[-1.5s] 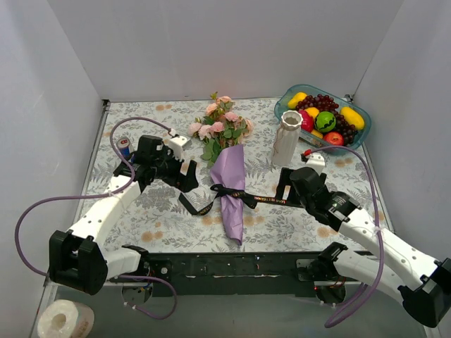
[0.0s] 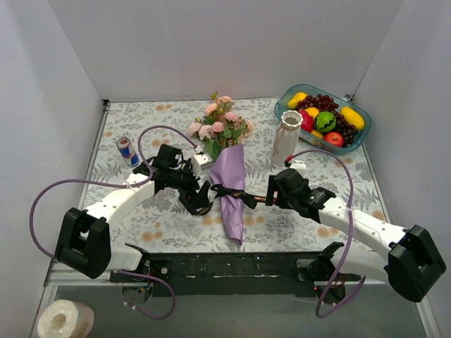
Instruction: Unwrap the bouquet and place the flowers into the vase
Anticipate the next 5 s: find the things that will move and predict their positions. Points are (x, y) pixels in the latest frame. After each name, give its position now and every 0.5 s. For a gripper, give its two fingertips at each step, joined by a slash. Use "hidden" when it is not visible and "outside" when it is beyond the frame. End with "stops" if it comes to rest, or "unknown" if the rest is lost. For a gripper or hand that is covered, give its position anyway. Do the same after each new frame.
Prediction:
black ribbon with gold lettering: (236, 197) (236, 197) (236, 197) (236, 197) (237, 196) (238, 195) (237, 193) (236, 191) (234, 187) (225, 198) (227, 199)
robot's left gripper: (199, 189)/(210, 205) (206, 195)/(215, 211) (212, 200)/(214, 203) (211, 198)/(211, 199) (208, 197)/(208, 197) (202, 191)/(203, 191) (198, 190)/(199, 190) (193, 189)/(193, 190) (173, 161)/(174, 162) (116, 171)/(120, 171) (123, 144)/(146, 158)
robot's right gripper: (268, 198)/(290, 200) (274, 201)/(296, 202) (276, 196)/(297, 190) (270, 206)/(283, 191) (264, 208)/(275, 192) (256, 202)/(264, 193) (258, 202)/(258, 202) (271, 190)/(271, 190) (301, 167)/(301, 167) (341, 172)/(346, 172) (329, 159)/(353, 159)

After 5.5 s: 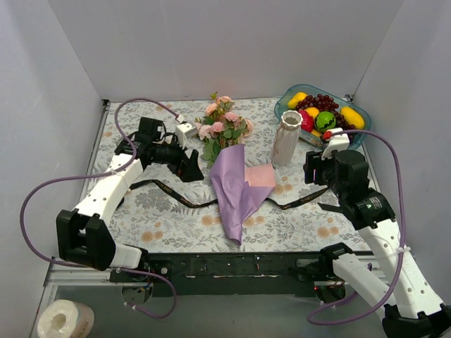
purple and pink wrapping paper: (239, 189) (239, 189) (239, 189) (239, 189) (239, 189) (238, 188) (232, 186) (230, 179) stops
robot's left gripper: (191, 164)/(204, 177) (202, 160)/(214, 172) (207, 154)/(217, 165) (214, 155)/(220, 163) (219, 160)/(223, 164) (222, 162)/(222, 162) (226, 141)/(227, 142) (224, 144)/(232, 158) (195, 147)/(205, 156) (202, 160)/(208, 166) (214, 157)/(214, 157)
robot's right gripper: (304, 166)/(323, 162) (292, 173)/(309, 169) (287, 176)/(302, 170) (284, 177)/(298, 171) (281, 176)/(294, 170) (282, 176)/(294, 170) (281, 174)/(294, 168) (282, 176)/(296, 169) (282, 179)/(295, 171) (282, 177)/(296, 169) (283, 173)/(297, 165)

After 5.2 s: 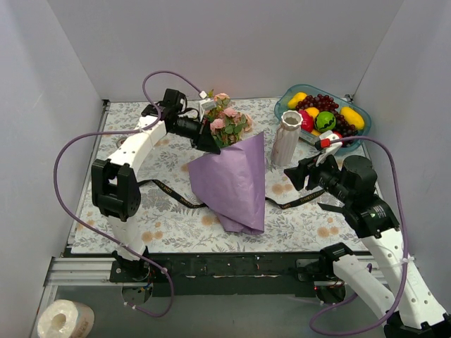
purple and pink wrapping paper: (232, 182) (241, 186) (246, 187) (237, 186) (231, 186) (232, 186) (232, 186) (235, 187) (241, 188) (249, 190) (256, 194)
robot's left gripper: (221, 152)/(221, 152) (259, 149)/(261, 157) (277, 146)/(275, 150) (211, 102)/(219, 103) (191, 165)/(205, 171) (192, 168)/(204, 175) (197, 174)/(203, 177) (204, 170)/(205, 171) (227, 177)/(227, 177) (267, 172)/(267, 177) (293, 196)/(294, 203)
robot's right gripper: (285, 169)/(299, 161) (293, 161)/(309, 152) (301, 152)/(321, 142) (304, 150)/(324, 139) (300, 152)/(319, 141) (296, 155)/(314, 144) (296, 155)/(314, 143) (297, 154)/(313, 143) (300, 152)/(317, 141) (306, 148)/(325, 138) (313, 146)/(336, 135)

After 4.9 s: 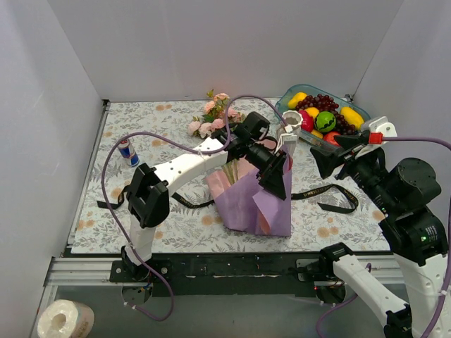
purple and pink wrapping paper: (254, 194) (264, 194) (285, 195) (281, 194) (282, 194) (280, 193) (279, 191) (273, 184) (258, 195) (243, 204) (236, 212)
robot's left gripper: (287, 193)/(287, 199) (312, 187)/(316, 195) (310, 191)/(315, 199) (247, 173)/(257, 183) (248, 177)/(258, 187) (244, 170)/(255, 183) (246, 185)/(246, 186) (232, 172)/(233, 173) (211, 194)/(211, 195) (195, 217)/(195, 218) (185, 212)/(179, 242)
robot's right gripper: (311, 146)/(333, 135) (317, 144)/(342, 132) (313, 146)/(336, 135) (300, 159)/(321, 150) (301, 162)/(320, 152) (299, 163)/(318, 152) (299, 161)/(318, 151) (298, 159)/(316, 149) (295, 159)/(312, 148) (287, 161)/(303, 150) (271, 174)/(285, 164)

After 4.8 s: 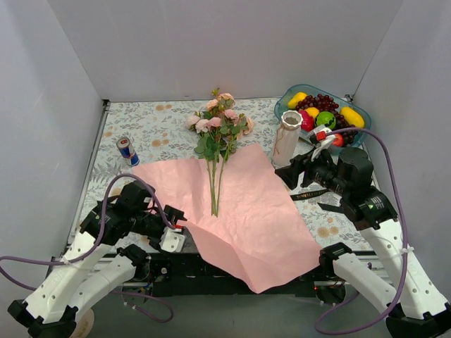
purple and pink wrapping paper: (236, 211) (235, 214) (225, 225) (220, 230) stops
peach rose stem: (230, 151) (230, 151) (230, 151) (230, 151) (230, 151) (230, 151) (226, 150) (233, 115) (253, 51) (312, 26) (304, 34)
robot's left gripper: (186, 220)/(179, 241) (177, 182)/(180, 218) (178, 136)/(196, 168) (185, 156)/(206, 174) (163, 153)/(187, 160) (164, 155)/(187, 162) (165, 155)/(187, 164) (167, 146)/(189, 155) (165, 140)/(186, 149) (169, 138)/(189, 146) (171, 135)/(190, 142)
robot's right gripper: (275, 169)/(290, 160) (262, 171)/(279, 162) (228, 158)/(250, 150) (220, 167)/(238, 161) (219, 170)/(233, 166) (221, 169)/(229, 167) (227, 167)/(227, 167) (235, 139)/(235, 139) (249, 77)/(249, 77) (305, 42)/(305, 42) (298, 51)/(298, 51)

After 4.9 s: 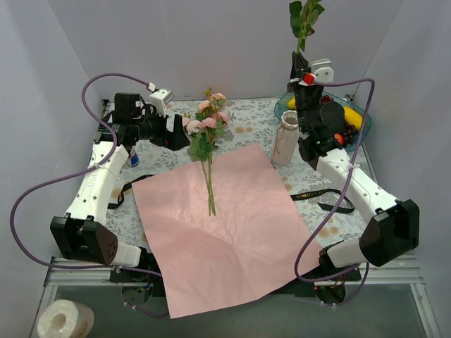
peach rose stem: (304, 32) (300, 46) (304, 61) (305, 83) (306, 110) (306, 115) stops
robot's left gripper: (170, 134)/(190, 142) (171, 135)/(190, 143) (169, 135)/(188, 142) (168, 134)/(187, 141) (168, 132)/(187, 139) (169, 126)/(187, 133) (169, 126)/(188, 132) (168, 126)/(187, 132) (166, 130)/(186, 135) (165, 131)/(184, 136) (163, 132)/(182, 137)
robot's right gripper: (298, 51)/(298, 51) (294, 62)/(294, 62) (291, 88)/(291, 88) (286, 97)/(307, 94) (291, 101)/(314, 97) (291, 122)/(318, 112) (258, 155)/(277, 144) (214, 171)/(235, 160) (210, 160)/(216, 158) (209, 156)/(217, 154) (210, 161)/(211, 161)

